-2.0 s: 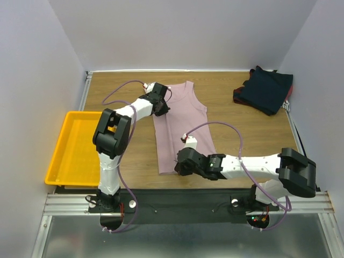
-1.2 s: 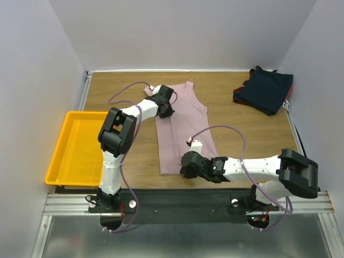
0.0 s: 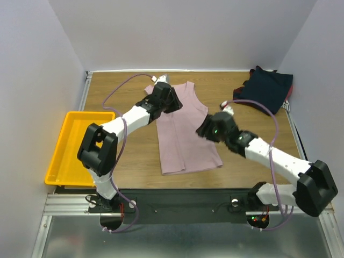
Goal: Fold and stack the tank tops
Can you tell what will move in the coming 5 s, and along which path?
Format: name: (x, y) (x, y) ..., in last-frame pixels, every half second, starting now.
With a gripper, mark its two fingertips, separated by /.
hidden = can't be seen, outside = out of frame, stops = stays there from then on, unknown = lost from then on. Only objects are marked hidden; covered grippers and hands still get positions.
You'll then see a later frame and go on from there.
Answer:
pink tank top: (185, 129) (185, 129) (185, 131) (183, 139) (182, 142) stops
robot's left gripper: (177, 108)/(182, 106) (196, 146)/(197, 146) (201, 158)/(201, 158) (195, 172)/(195, 172) (203, 174)/(209, 176) (209, 181)/(218, 185) (206, 186)/(214, 190) (209, 189)/(209, 189) (209, 185)/(209, 185) (209, 185)/(213, 187) (209, 186)/(216, 189)
robot's right gripper: (196, 131)/(204, 134) (208, 110)/(214, 113) (207, 111)/(213, 113) (214, 120)/(220, 122) (212, 126)/(218, 128) (208, 131)/(215, 133) (210, 131)/(212, 131) (210, 130)/(211, 130) stops

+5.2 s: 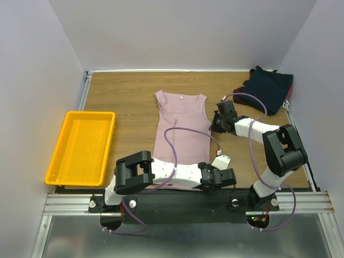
pink tank top: (182, 142) (182, 142) (182, 142) (182, 142) (182, 142) (181, 142) (181, 141) (178, 140) (176, 140) stops
robot's left gripper: (208, 185)/(216, 189) (210, 186)/(211, 186) (211, 185)/(218, 189) (210, 186)/(217, 190) (210, 185)/(214, 188) (212, 186)/(212, 186) (204, 183)/(204, 183) (193, 181)/(193, 181) (184, 181)/(184, 181) (180, 181)/(180, 181) (177, 182)/(177, 182)
robot's right gripper: (211, 128)/(211, 128) (211, 128)/(211, 128) (211, 128)/(211, 128) (211, 128)/(211, 128) (211, 128)/(211, 128) (211, 128)/(211, 128) (209, 123)/(209, 123) (198, 119)/(198, 119) (188, 117)/(189, 117) (184, 117)/(184, 117) (183, 119)/(184, 119)

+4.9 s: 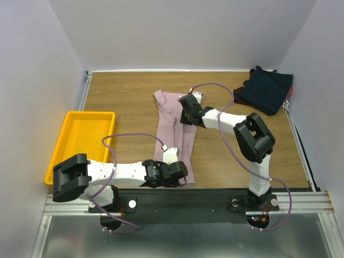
robot's left gripper: (178, 182)/(178, 182) (176, 183)/(176, 183) (175, 183)/(175, 183) (176, 175)/(179, 175) (180, 160)/(180, 160) (190, 175)/(190, 175) (192, 181)/(198, 184) (188, 180)/(195, 184) (191, 182)/(191, 182) (196, 182)/(196, 182) (198, 175)/(204, 178)
robot's right gripper: (183, 119)/(184, 119) (179, 116)/(180, 116) (177, 119)/(184, 120) (176, 109)/(190, 110) (193, 104)/(203, 106) (193, 108)/(200, 109) (195, 107)/(197, 107) (195, 107)/(197, 107) (194, 105)/(196, 105) (195, 103)/(197, 103) (192, 103)/(205, 102)

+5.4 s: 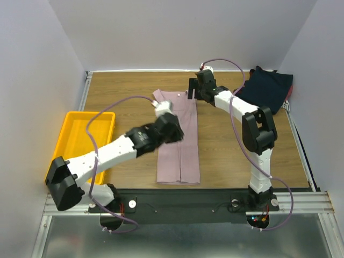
robot's left gripper: (176, 135)/(184, 134) (144, 94)/(147, 92) (150, 95)/(152, 93) (149, 94)/(152, 91) (149, 94)/(151, 92) (150, 94)/(152, 92) (154, 95)/(155, 94) (158, 95)/(159, 94) (158, 92)/(159, 91) (158, 92)/(159, 91) (160, 88)/(165, 84)
robot's right gripper: (191, 94)/(205, 95) (182, 95)/(194, 96) (171, 95)/(181, 94) (156, 103)/(165, 101) (158, 101)/(162, 100) (162, 100)/(163, 100) (168, 100)/(170, 100) (168, 101)/(170, 100) (168, 100)/(171, 100) (168, 98)/(171, 98) (169, 93)/(172, 94)

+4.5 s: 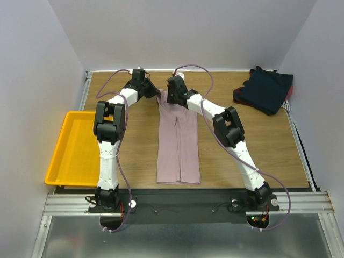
pink tank top: (178, 138) (178, 138) (178, 138) (178, 138) (178, 138) (178, 138) (178, 138) (178, 138) (178, 138) (176, 152) (175, 149)
robot's left gripper: (158, 92)/(159, 91) (160, 88)/(165, 84) (164, 86)/(171, 82) (160, 92)/(168, 88) (153, 148)/(164, 143) (150, 178)/(164, 171) (153, 183)/(163, 178) (157, 180)/(160, 179) (161, 181)/(161, 181) (165, 200)/(165, 200) (165, 187)/(165, 187)
robot's right gripper: (168, 98)/(171, 98) (169, 93)/(172, 94) (175, 92)/(180, 93) (188, 111)/(194, 112) (198, 155)/(206, 157) (198, 178)/(206, 180) (195, 180)/(201, 183) (195, 180)/(200, 183) (198, 181)/(198, 181) (200, 194)/(200, 194) (195, 182)/(196, 182)

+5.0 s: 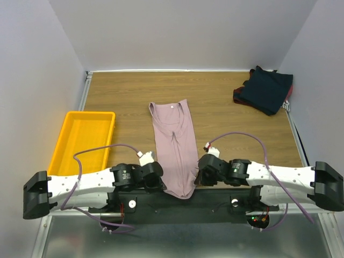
pink tank top: (175, 149) (174, 141) (173, 136) (172, 132) (171, 128) stops
robot's left gripper: (165, 187)/(165, 187) (159, 164)/(159, 164) (155, 149)/(155, 149) (155, 136)/(155, 136) (153, 124)/(153, 124) (154, 120)/(160, 116) (146, 120)/(155, 115) (151, 154)/(159, 149) (148, 153)/(157, 147) (151, 149)/(156, 146) (159, 151)/(161, 150)
robot's right gripper: (195, 182)/(196, 182) (195, 159)/(195, 159) (193, 146)/(194, 146) (190, 135)/(190, 135) (188, 126)/(188, 126) (184, 120)/(194, 122) (184, 121)/(196, 123) (187, 151)/(198, 152) (187, 148)/(197, 150) (186, 148)/(193, 150) (190, 151)/(190, 151)

